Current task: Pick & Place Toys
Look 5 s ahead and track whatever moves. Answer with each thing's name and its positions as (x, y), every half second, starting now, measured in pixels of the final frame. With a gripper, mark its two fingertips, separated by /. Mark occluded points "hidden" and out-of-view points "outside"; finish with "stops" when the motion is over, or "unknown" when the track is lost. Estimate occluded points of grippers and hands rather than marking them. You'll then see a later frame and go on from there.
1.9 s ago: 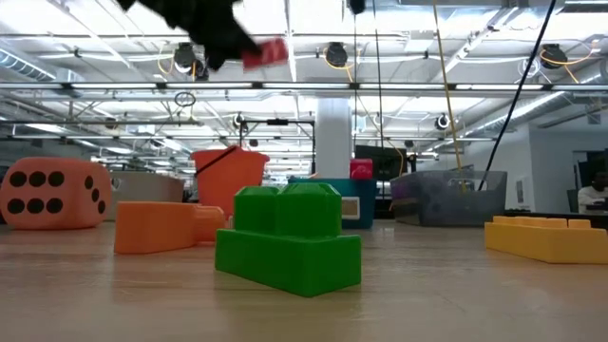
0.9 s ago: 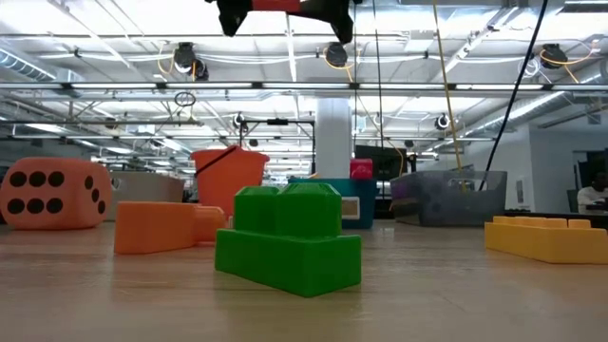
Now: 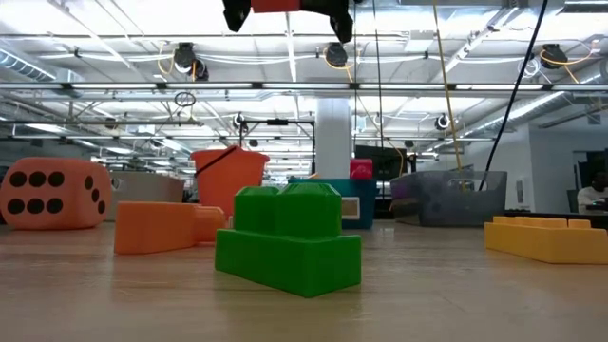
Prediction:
red toy block: (275, 2) (306, 64) (337, 126) (353, 151) hidden hidden hidden hidden hidden hidden hidden
robot's right gripper: outside/(286, 6) (308, 34)/(312, 44) (344, 123)/(349, 127) (354, 155)/(361, 159) (353, 154)/(361, 158) (354, 160)/(362, 164) (348, 158)/(360, 165) (306, 61)/(311, 76) (311, 33)/(313, 49) stops

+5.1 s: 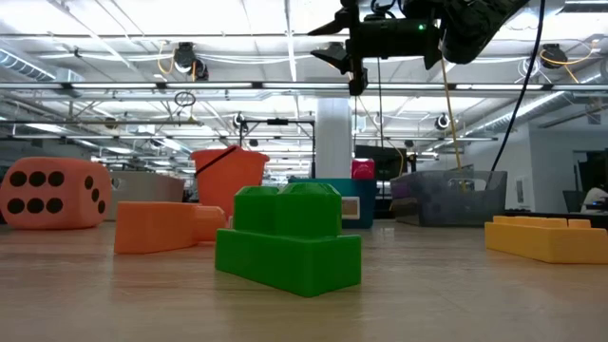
robot's left gripper: outside outside outside outside (247, 87)/(242, 53) (270, 156)/(280, 148) (267, 204)/(279, 204) (266, 206)/(277, 206) (251, 213)/(261, 215) (220, 195)/(227, 196) (221, 171)/(232, 163)
robot's right gripper: (310, 37)/(312, 53) (309, 38)/(312, 54) (314, 23)/(314, 39) outside outside outside/(397, 2) (426, 8)/(429, 14) (425, 20)/(429, 26) stops

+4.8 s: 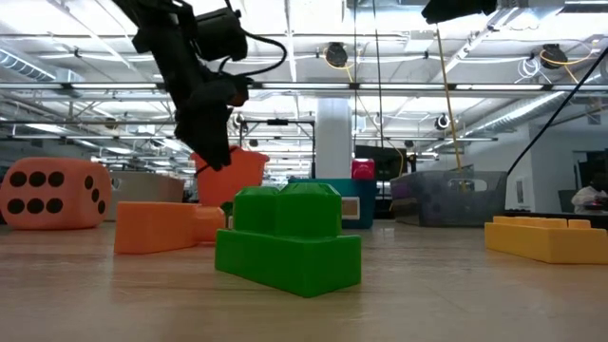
small dark green toy: (230, 211) (230, 211) (230, 211) hidden hidden hidden (318, 133) hidden hidden hidden hidden
robot's left gripper: (223, 170)/(231, 165) (222, 182)/(236, 175) (226, 200)/(243, 196) (222, 216)/(240, 214) (229, 216)/(241, 214) (271, 143)/(280, 137) (309, 104)/(317, 96) (330, 162)/(340, 155) (338, 164)/(349, 155) (333, 152)/(349, 142) (319, 38)/(329, 12)
robot's right gripper: (422, 20)/(426, 25) (422, 19)/(426, 25) (422, 19)/(426, 25) (422, 19)/(426, 25) (422, 20)/(426, 26) (422, 20)/(426, 26) (418, 22)/(422, 28) (416, 26)/(420, 31) (416, 26)/(420, 32) (416, 26)/(420, 32) (406, 8)/(410, 17)

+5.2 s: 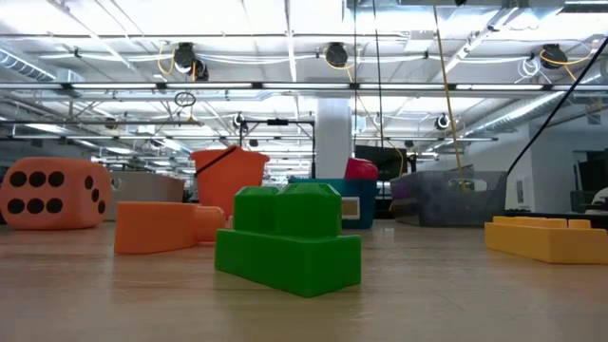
robot's left gripper: outside outside outside outside outside outside outside outside outside outside (326, 40)/(332, 7)
robot's right gripper: outside outside outside (484, 107)/(504, 114) (520, 194)/(551, 196) (491, 237)/(540, 251) (528, 253)/(561, 255) (539, 247)/(557, 246) (432, 142)/(447, 153) (354, 45)/(360, 63) (344, 7)/(346, 26)

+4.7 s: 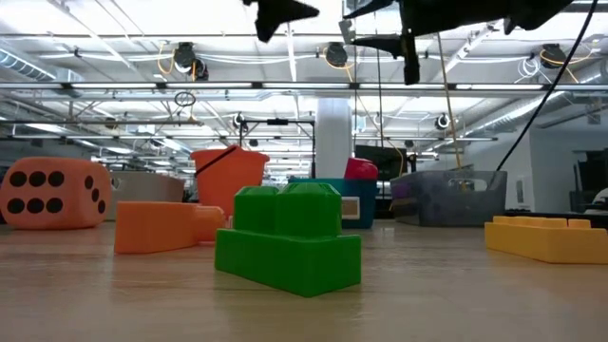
pale blue-grey toy: (348, 31) (347, 21) (346, 12) (346, 7) (346, 5) (345, 4) (334, 66) (324, 152) (319, 169) (312, 181) (312, 181)
robot's left gripper: (318, 10)/outside (339, 32)/outside (351, 27)/outside (351, 21)/outside (351, 17)/outside (350, 9)/outside (327, 80)/(329, 63) (322, 165)/(329, 152) (318, 172)/(327, 155) (314, 50)/(314, 9) outside
robot's right gripper: (345, 27)/(348, 45) (344, 8)/(346, 26) (344, 0)/(345, 20) outside/(345, 18) outside/(345, 18) outside/(347, 6) outside outside/(368, 13) outside/(368, 18) outside/(368, 16) outside

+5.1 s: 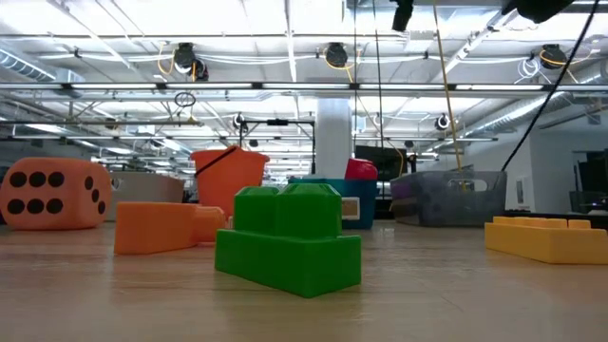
robot's right gripper: outside outside outside outside outside outside/(377, 13) (347, 122)/(372, 163) (347, 161)/(369, 197) (353, 179)/(375, 213) (334, 187)/(356, 226) (327, 193)/(349, 233)

